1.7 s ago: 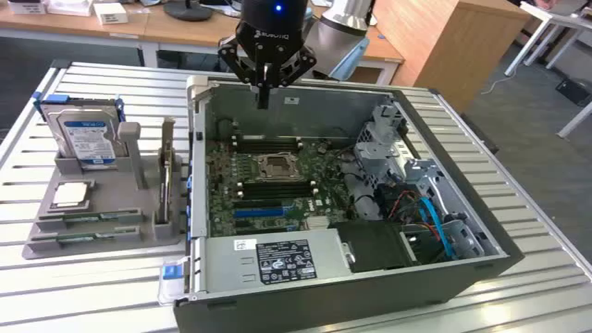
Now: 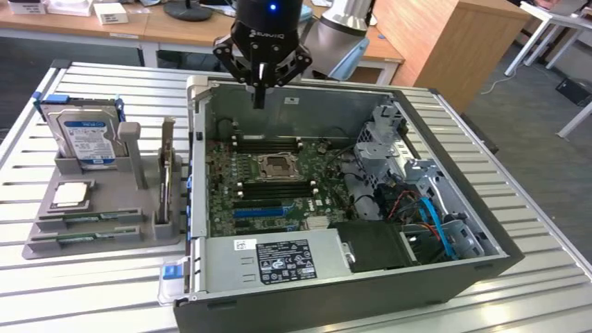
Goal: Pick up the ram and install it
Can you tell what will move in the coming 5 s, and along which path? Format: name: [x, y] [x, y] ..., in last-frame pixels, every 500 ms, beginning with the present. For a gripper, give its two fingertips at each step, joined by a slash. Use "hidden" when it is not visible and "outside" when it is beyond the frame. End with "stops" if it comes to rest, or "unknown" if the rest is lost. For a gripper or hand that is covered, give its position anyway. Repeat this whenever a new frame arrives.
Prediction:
black two-finger gripper: [255, 108]/[262, 108] [248, 108]/[254, 108] [241, 107]/[246, 107] [232, 107]/[238, 107] [224, 107]/[230, 107] [215, 106]/[221, 106] [204, 106]/[211, 106] [194, 106]/[200, 106] [183, 105]/[189, 105] [172, 105]/[179, 105] [164, 105]/[170, 105]

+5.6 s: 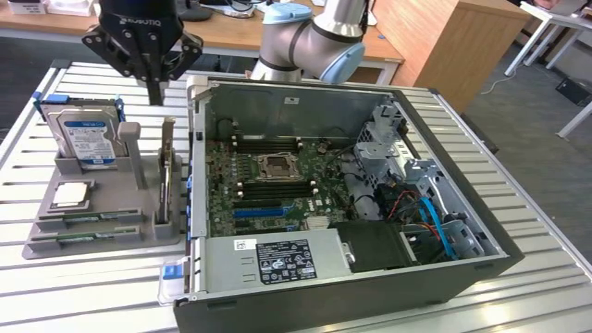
black two-finger gripper: [153, 105]/[159, 105] [144, 105]/[151, 105] [138, 105]/[145, 105] [134, 105]/[140, 105] [127, 105]/[134, 105] [120, 105]/[127, 105] [113, 105]/[119, 105] [111, 104]/[117, 104] stops

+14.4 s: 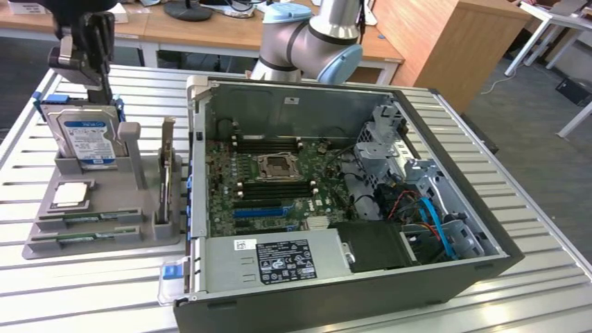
black two-finger gripper: [99, 105]/[102, 101] [99, 105]/[101, 101] [98, 105]/[101, 101] [98, 106]/[100, 101] [97, 106]/[100, 102] [96, 109]/[100, 102] [96, 112]/[100, 103] [95, 114]/[101, 104] [94, 117]/[101, 104] stops

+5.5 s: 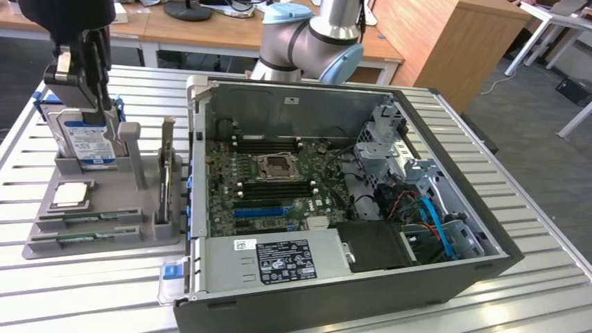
black two-finger gripper: [94, 125]/[102, 111] [97, 131]/[104, 116] [99, 136]/[105, 121] [100, 141]/[107, 126] [102, 146]/[109, 131] [103, 151]/[110, 136] [105, 155]/[111, 141] [107, 160]/[113, 146] [109, 166]/[114, 151] [110, 170]/[115, 155] [111, 174]/[117, 158]

